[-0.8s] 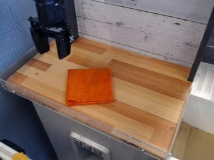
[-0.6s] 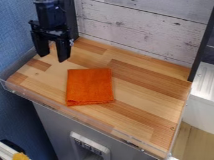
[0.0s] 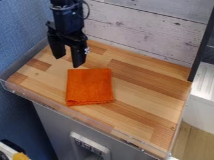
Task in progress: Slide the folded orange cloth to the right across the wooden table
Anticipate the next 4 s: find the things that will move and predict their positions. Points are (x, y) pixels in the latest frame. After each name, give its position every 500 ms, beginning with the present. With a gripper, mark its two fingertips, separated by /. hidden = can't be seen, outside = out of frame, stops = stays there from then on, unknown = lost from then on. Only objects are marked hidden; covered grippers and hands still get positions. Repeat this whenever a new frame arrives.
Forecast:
folded orange cloth: (90, 87) (90, 87) (90, 87) (90, 87) (90, 87) (90, 87) (95, 87) (109, 89) (126, 92)
black robot gripper: (61, 57)/(78, 66) (73, 60)/(88, 72) (78, 59)/(93, 70) (83, 63)/(92, 70) (88, 78)/(91, 79) (89, 85)/(91, 86) (94, 87)/(97, 88) (109, 90)/(111, 91) (126, 93)/(129, 94)

